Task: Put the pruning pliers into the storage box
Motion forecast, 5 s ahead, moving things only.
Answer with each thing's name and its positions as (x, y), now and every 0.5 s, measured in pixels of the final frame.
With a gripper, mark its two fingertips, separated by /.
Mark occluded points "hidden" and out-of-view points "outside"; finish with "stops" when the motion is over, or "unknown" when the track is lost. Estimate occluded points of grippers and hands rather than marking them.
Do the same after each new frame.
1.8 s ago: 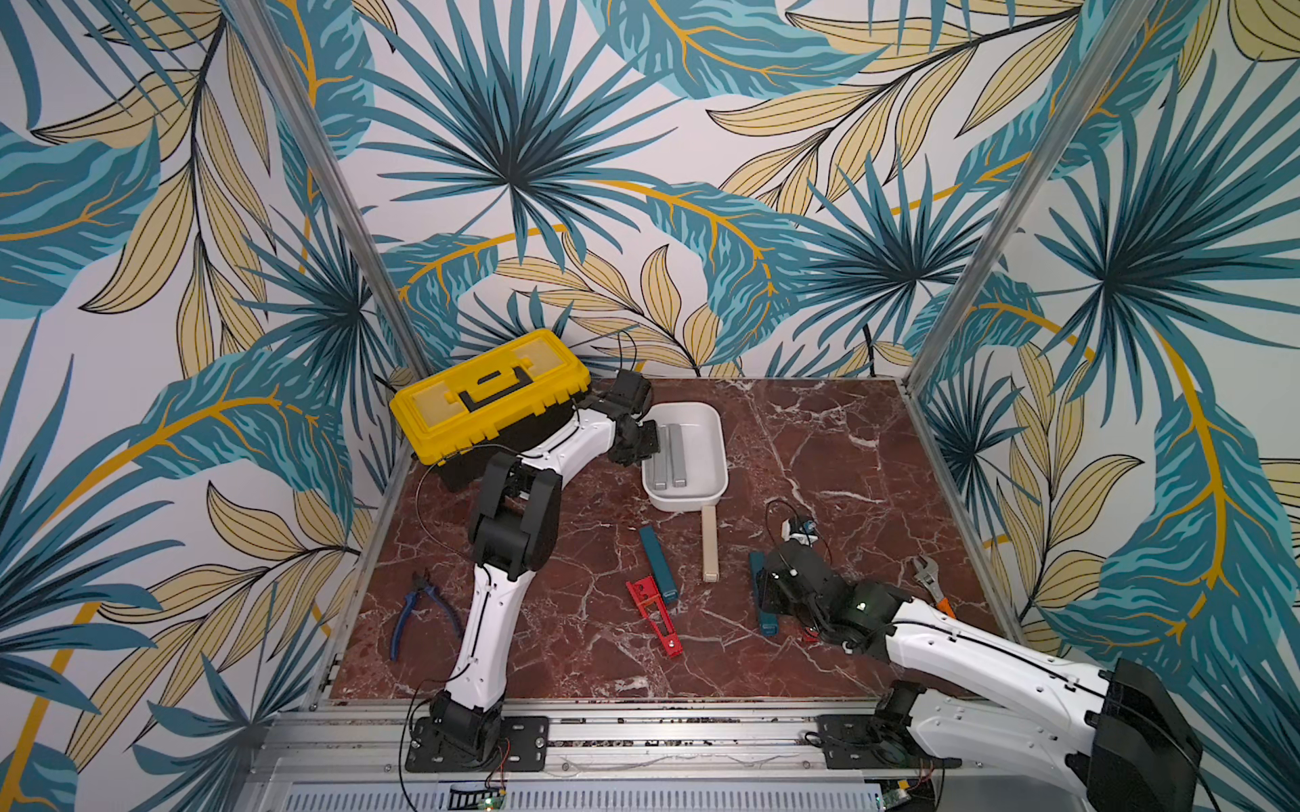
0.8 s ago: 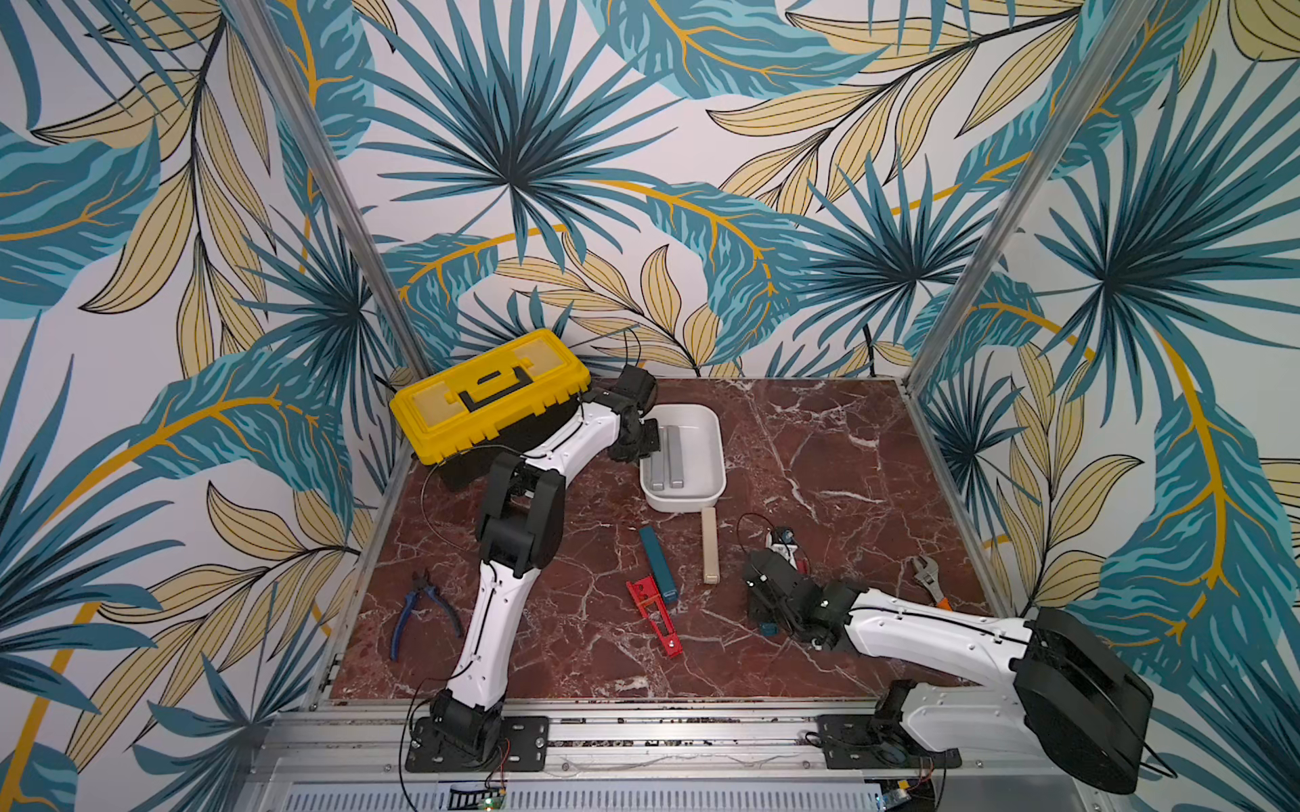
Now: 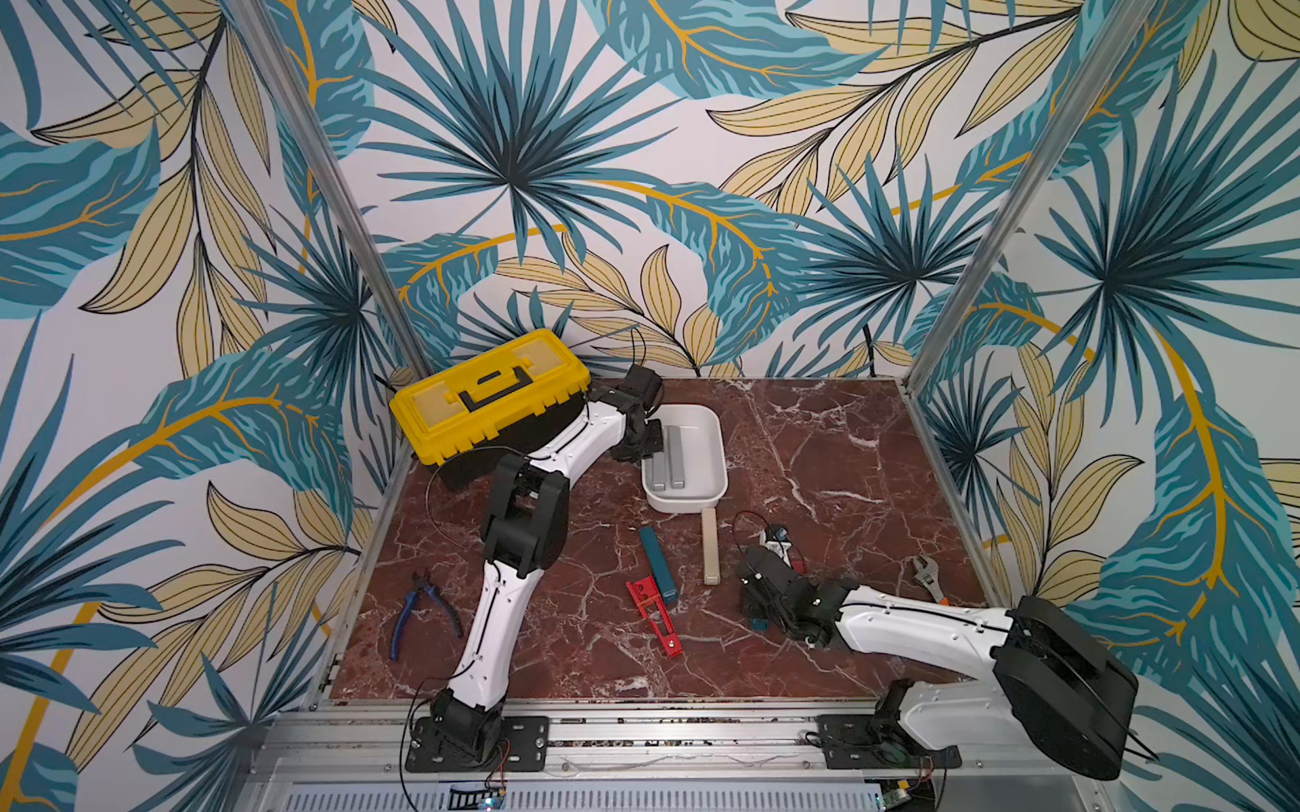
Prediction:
teal pruning pliers: (758, 591) (758, 583) (731, 528) (720, 500) (709, 473) (703, 464) stops
robot's right gripper: (748, 585)/(761, 585) (747, 577)/(761, 577) (722, 526)/(736, 525) (713, 491)/(727, 490) (702, 470)/(715, 469) (692, 458)/(704, 457) (688, 450)/(700, 449) (689, 448)/(700, 448) (694, 453)/(706, 452) stops

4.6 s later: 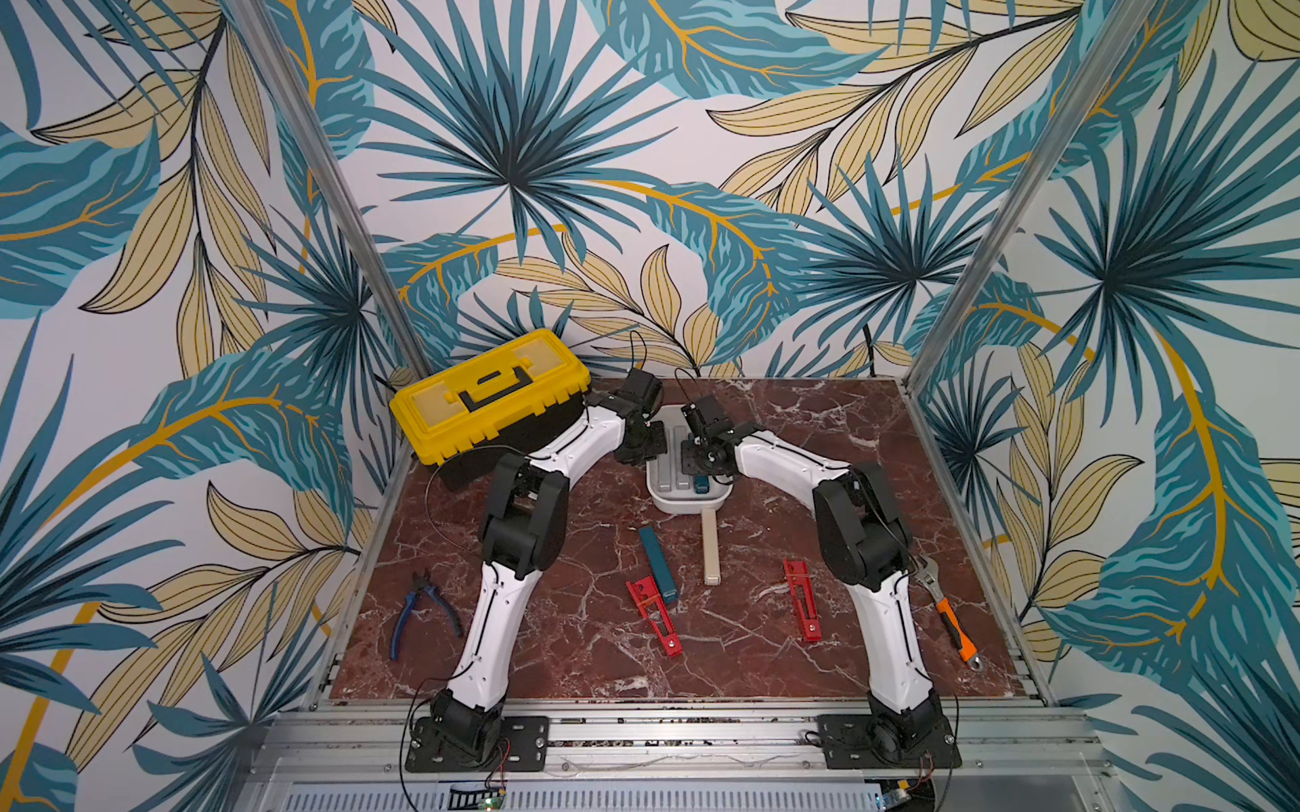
robot's right gripper: (692, 460)/(703, 460) (689, 458)/(701, 458) (689, 459)/(701, 459) (689, 460)/(701, 459) (685, 461)/(706, 460) (687, 447)/(709, 446) (697, 447)/(720, 447) (703, 453)/(728, 452) (698, 471)/(726, 469) (688, 511)/(716, 507) (670, 537)/(698, 531)

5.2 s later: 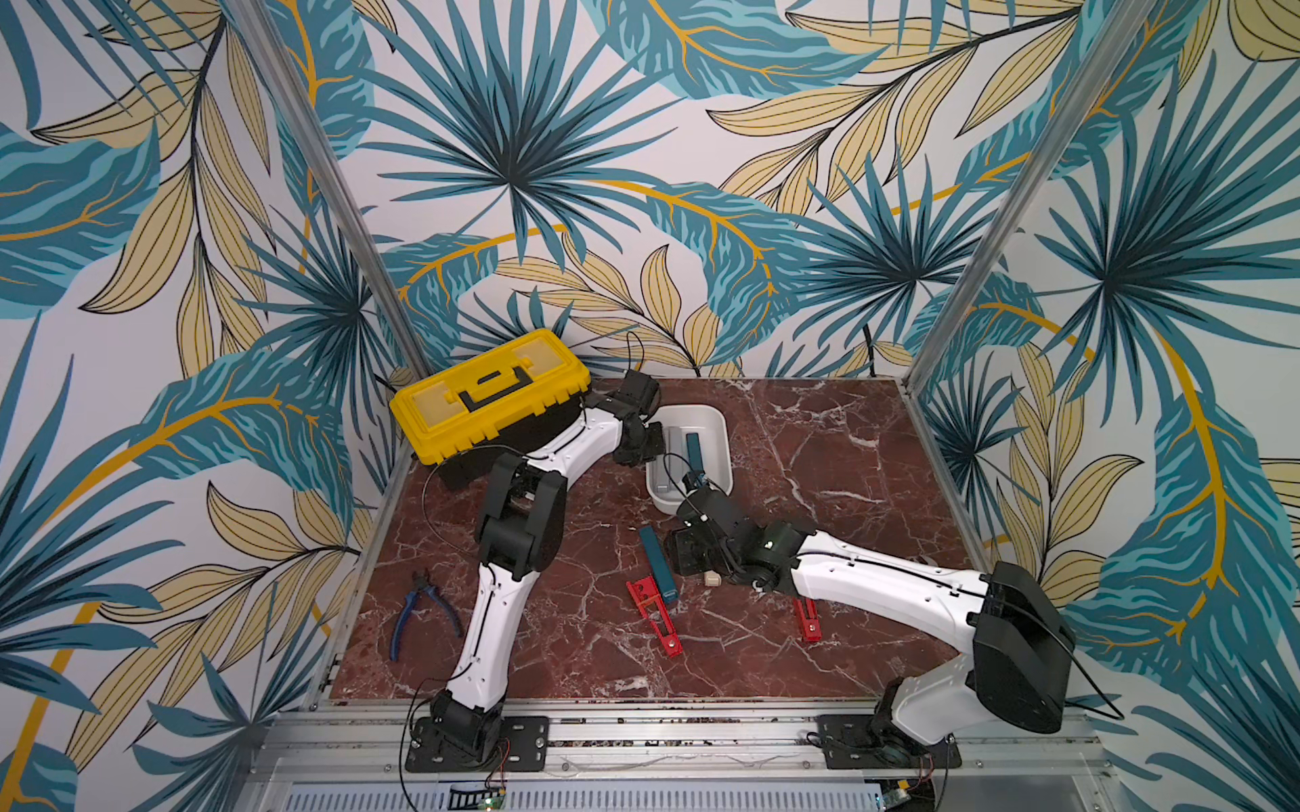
teal pruning pliers: (658, 564) (658, 564) (658, 564) (658, 564) (659, 564) (661, 564) (662, 564) (664, 561) (668, 555) (674, 543) (683, 526)
robot's right gripper: (666, 544)/(693, 537) (655, 556)/(681, 547) (647, 563)/(672, 553) (642, 564)/(667, 554) (641, 563)/(664, 554) (647, 563)/(664, 556) (651, 562)/(663, 557) (652, 559)/(665, 554) (653, 552)/(665, 548) (658, 545)/(671, 540) (671, 523)/(684, 519)

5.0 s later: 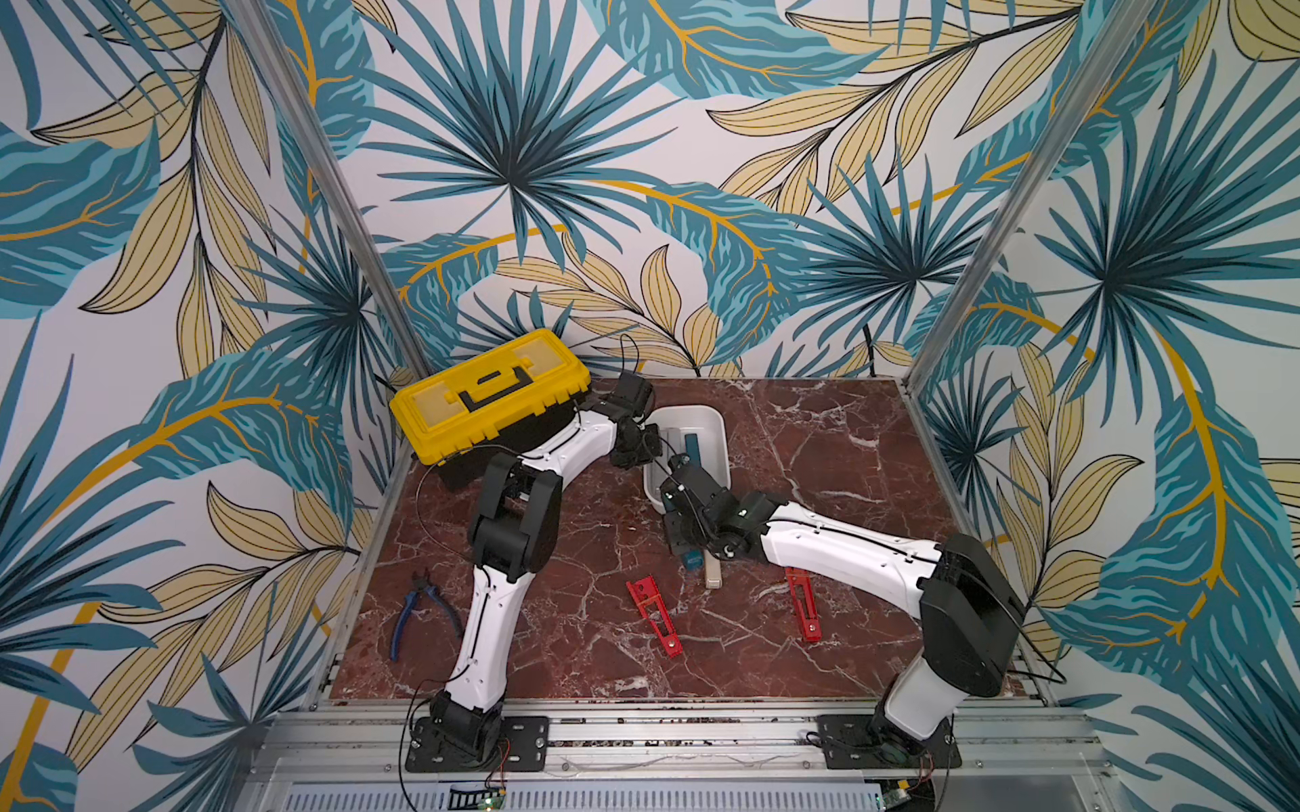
teal pruning pliers: (682, 528) (695, 501) (698, 483) (701, 465) (702, 456) (710, 452) (710, 454) stops
robot's right gripper: (671, 525)/(684, 521) (683, 493)/(696, 490) (686, 478)/(698, 475) (691, 463)/(704, 460) stops

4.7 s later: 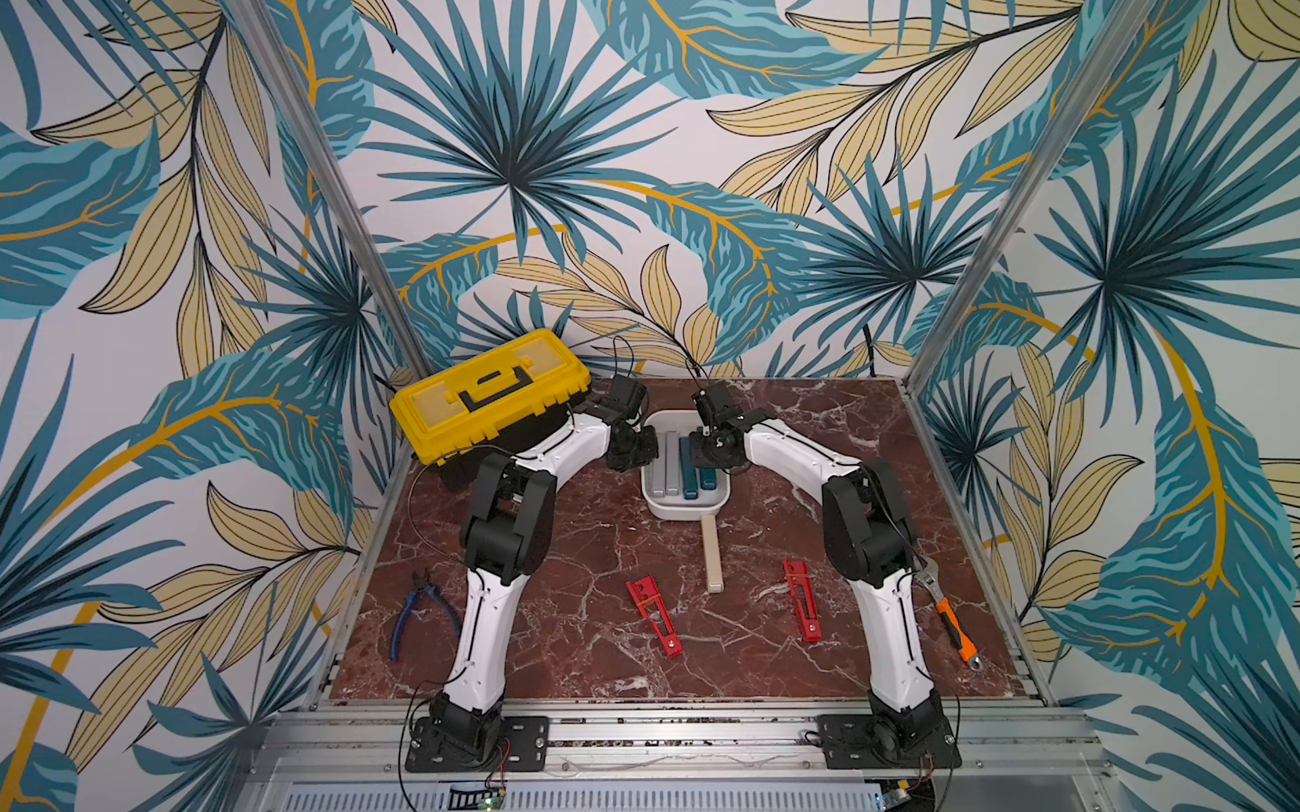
robot's right gripper: (699, 455)/(710, 455) (698, 457)/(709, 457) (697, 463)/(708, 463) (696, 458)/(716, 458) (694, 454)/(715, 454) (697, 449)/(715, 449) (693, 456)/(711, 456) (689, 456)/(707, 456) (685, 462)/(705, 461) (673, 519)/(694, 515) (655, 559)/(677, 553)

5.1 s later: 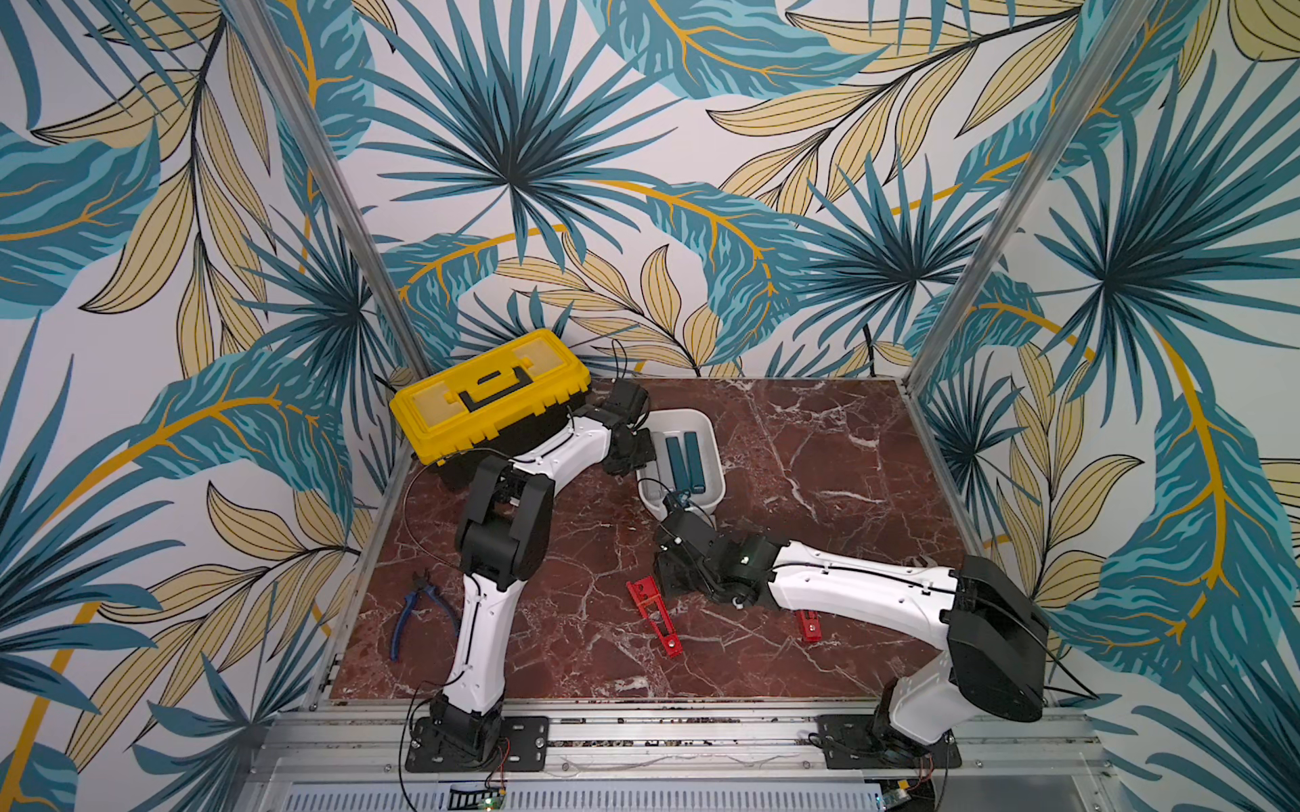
robot's right gripper: (655, 567)/(677, 561) (652, 584)/(674, 577) (649, 588)/(674, 579) (647, 599)/(675, 588) (643, 613)/(673, 599) (645, 626)/(675, 610) (641, 631)/(669, 613) (642, 629)/(668, 613) (644, 623)/(665, 611) (645, 621)/(666, 609) (654, 615)/(673, 605)

